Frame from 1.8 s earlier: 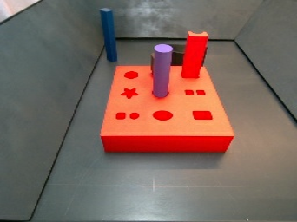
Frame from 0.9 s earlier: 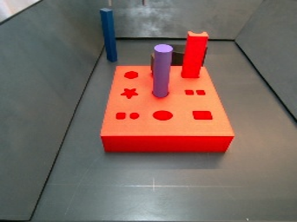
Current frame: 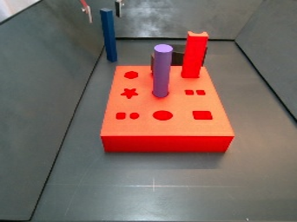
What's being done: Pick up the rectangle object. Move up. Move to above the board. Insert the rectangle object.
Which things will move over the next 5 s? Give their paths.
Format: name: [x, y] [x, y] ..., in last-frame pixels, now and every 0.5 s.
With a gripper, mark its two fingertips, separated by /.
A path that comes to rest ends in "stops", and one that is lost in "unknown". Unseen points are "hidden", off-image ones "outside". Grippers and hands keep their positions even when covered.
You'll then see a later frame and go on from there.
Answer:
blue rectangular peg: [109, 35] [108, 35] [107, 36] [107, 34] [110, 27] [112, 16] [115, 6] [119, 4] [126, 6] [132, 9] [149, 14]
gripper: [118, 18]/[93, 22] [113, 22]/[98, 26] [110, 23]/[99, 25] [111, 22]/[99, 24] [110, 11]/[98, 13] outside outside outside outside outside outside

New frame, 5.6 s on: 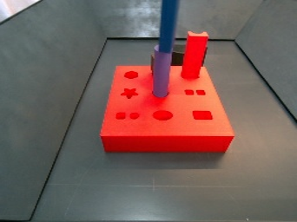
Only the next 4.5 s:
blue rectangular peg: [169, 19] [185, 23] [200, 27] [212, 30] [223, 33] [228, 40] [234, 61] [220, 72] [210, 74] [209, 76]
gripper: outside outside outside outside [248, 4]/outside [248, 23]/[235, 14] [258, 59]/[247, 46] [232, 65]/[224, 52] [228, 72]/[220, 59] [231, 70]/[223, 57]

